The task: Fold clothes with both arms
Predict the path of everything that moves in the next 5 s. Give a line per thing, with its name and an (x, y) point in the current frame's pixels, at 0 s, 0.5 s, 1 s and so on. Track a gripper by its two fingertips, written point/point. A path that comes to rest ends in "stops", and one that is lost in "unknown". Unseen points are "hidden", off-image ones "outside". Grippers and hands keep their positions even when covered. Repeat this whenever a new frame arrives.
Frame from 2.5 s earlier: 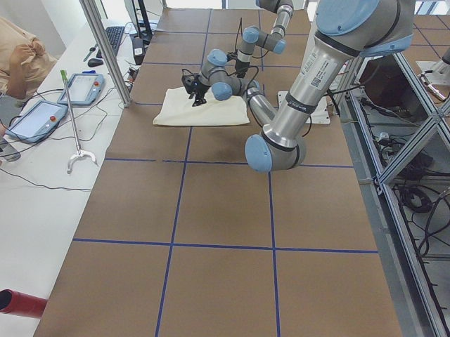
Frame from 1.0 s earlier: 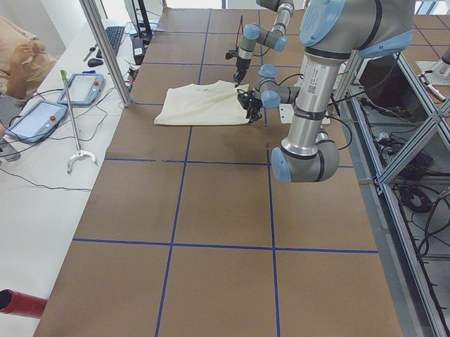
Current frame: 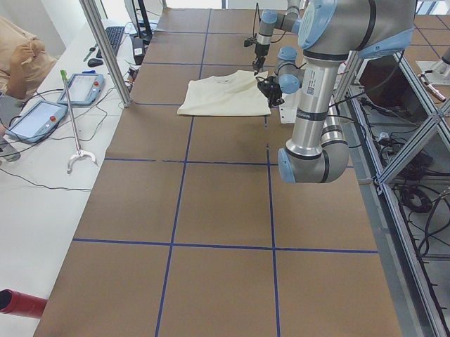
cream shirt: (226, 95) (226, 95) (226, 95) (226, 95) (226, 95) (226, 95) (220, 95) (210, 96) (200, 96) stops
robot's left gripper: (270, 107)/(269, 107) (270, 108)/(267, 104) (268, 108)/(265, 104) (267, 113)/(264, 107) (268, 115)/(265, 110) (267, 112)/(267, 111) (259, 94)/(259, 94) (217, 86)/(217, 86) (186, 104)/(185, 103) (178, 112)/(174, 100) (197, 111)/(195, 104)
robot's right gripper: (255, 76)/(255, 76) (256, 77)/(256, 77) (256, 77)/(256, 77) (255, 77)/(256, 77) (255, 77)/(256, 77) (256, 77)/(256, 77) (249, 72)/(249, 72) (215, 68)/(215, 68) (190, 77)/(190, 77) (176, 73)/(181, 68) (177, 74)/(184, 68)

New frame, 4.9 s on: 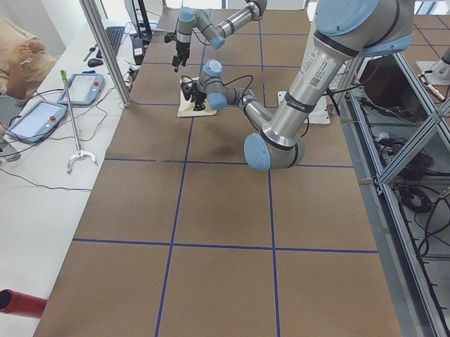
robot's left gripper: (194, 111)/(191, 101) (208, 110)/(208, 109) (201, 109)/(201, 108) (199, 106)/(199, 106) (214, 106)/(214, 106) (227, 109)/(227, 108) (218, 103)/(218, 103) (214, 104)/(214, 104) (217, 112)/(217, 112) (209, 119)/(209, 119) (190, 151)/(192, 147)
robot's right gripper: (176, 72)/(183, 67) (183, 79)/(186, 77) (188, 82)/(188, 82) (188, 82)/(188, 82) (188, 82)/(188, 82) (188, 82)/(188, 82) (188, 81)/(188, 81) (188, 73)/(188, 73) (190, 61)/(190, 61) (196, 38)/(196, 38) (202, 16)/(202, 12)

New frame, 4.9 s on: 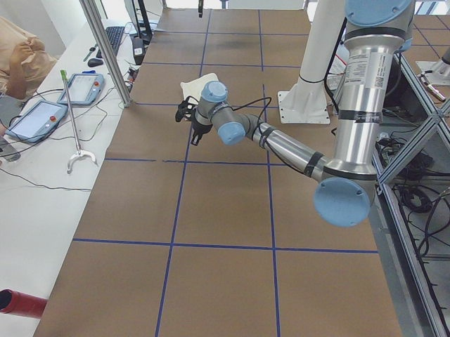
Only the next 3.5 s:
robot's left gripper: (194, 144)/(195, 142) (175, 184)/(182, 172) (178, 206)/(188, 185) (179, 211)/(189, 189) (182, 214)/(190, 192) (180, 214)/(188, 192) stops
robot's right gripper: (200, 18)/(201, 16) (209, 6)/outside (212, 3)/outside (214, 3)/outside (215, 4)/outside (217, 6)/(218, 0) stops

